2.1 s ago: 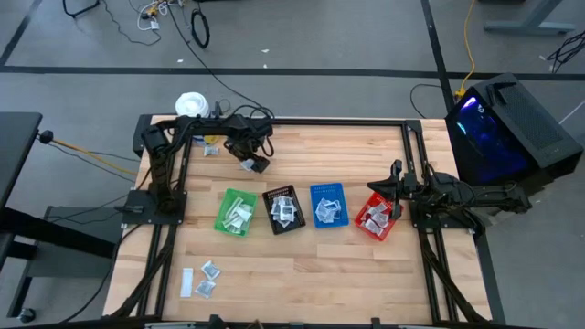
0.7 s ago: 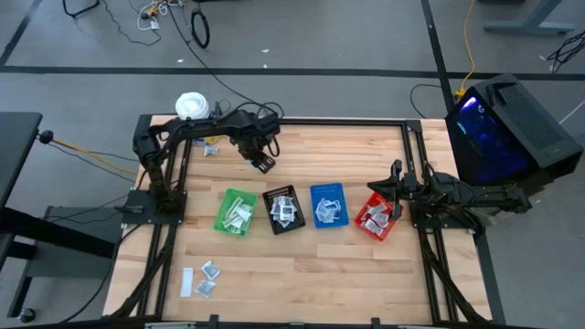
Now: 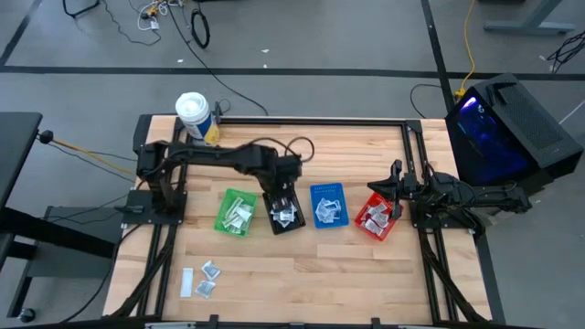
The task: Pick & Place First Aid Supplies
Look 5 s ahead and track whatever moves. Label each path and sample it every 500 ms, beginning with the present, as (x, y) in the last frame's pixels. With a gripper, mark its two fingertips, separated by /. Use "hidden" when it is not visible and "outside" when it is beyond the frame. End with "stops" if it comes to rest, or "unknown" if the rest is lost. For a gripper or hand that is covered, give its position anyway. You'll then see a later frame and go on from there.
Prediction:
robot's left gripper: (278, 189)/(281, 197) (286, 203)/(288, 211) (285, 201)/(289, 216) (264, 188)/(269, 202) (248, 161)/(250, 170) (237, 159)/(237, 159) (214, 153)/(214, 153) stops

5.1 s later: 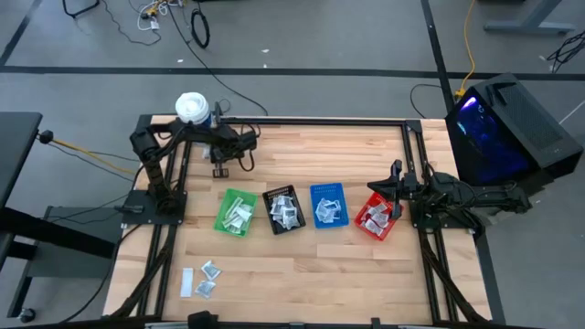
small white sachet: (210, 153) (229, 156) stops
robot's left gripper: (215, 155)/(215, 155) (241, 156)/(241, 157) (262, 141)/(262, 142) (247, 141)/(248, 151) (240, 144)/(236, 162) (241, 139)/(239, 157) (234, 148)/(231, 165) (239, 149)/(234, 165) (238, 150)/(233, 166) (236, 153)/(232, 165) (236, 156)/(234, 162)

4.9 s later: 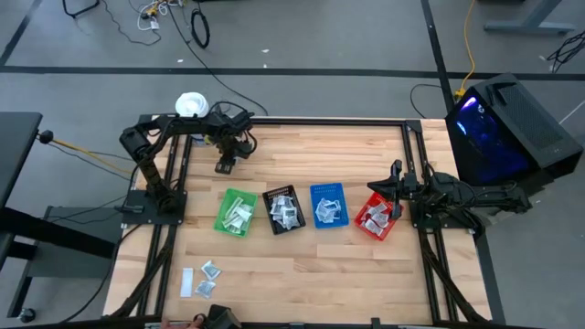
robot's left gripper: (235, 156)/(233, 162) (235, 153)/(233, 161) (236, 149)/(234, 157) (239, 147)/(236, 160) (237, 149)/(235, 162) (236, 152)/(234, 163) (235, 157)/(234, 162) (236, 151)/(235, 158) (243, 149)/(243, 157) (258, 168)/(257, 175) (280, 176)/(279, 184)

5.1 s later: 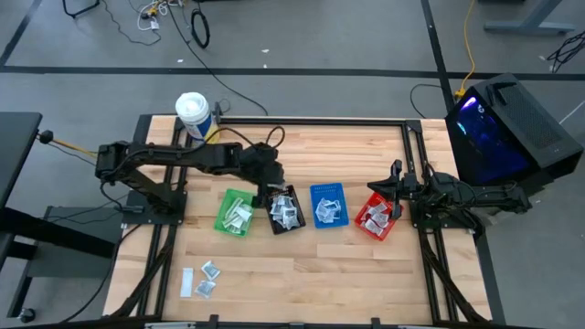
robot's left gripper: (284, 180)/(283, 189) (287, 195)/(286, 203) (290, 202)/(289, 210) (289, 203)/(289, 212) (281, 204)/(279, 222) (260, 233)/(246, 250) (234, 250)/(218, 266) (224, 260)/(208, 276) (219, 262)/(203, 278) (213, 268)/(198, 283) (213, 266)/(196, 284)

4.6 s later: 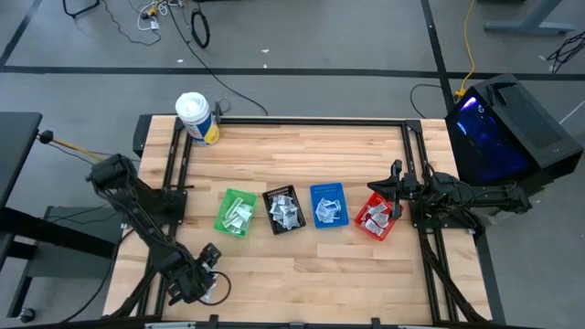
robot's left gripper: (211, 269)/(196, 284) (214, 265)/(197, 283) (216, 263)/(200, 279) (213, 266)/(201, 279) (210, 269)/(202, 276) (208, 268)/(200, 276) (222, 261)/(214, 269) (250, 238)/(244, 248) (271, 203)/(268, 214) (281, 189)/(278, 200) (280, 185)/(279, 196)

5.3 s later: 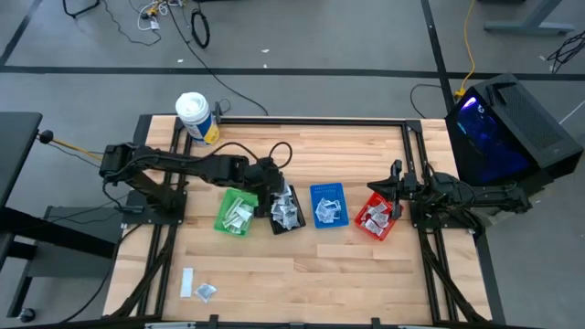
square white and grey packet: (283, 192) (283, 196) (283, 200) stops
robot's left gripper: (281, 186)/(280, 197) (281, 198)/(281, 208) (281, 199)/(281, 211) (275, 196)/(276, 216) (263, 214)/(255, 236) (244, 251)/(228, 269) (215, 282)/(194, 300) (212, 287)/(192, 308) (213, 289)/(195, 309) (211, 283)/(196, 304) (211, 282)/(197, 303)

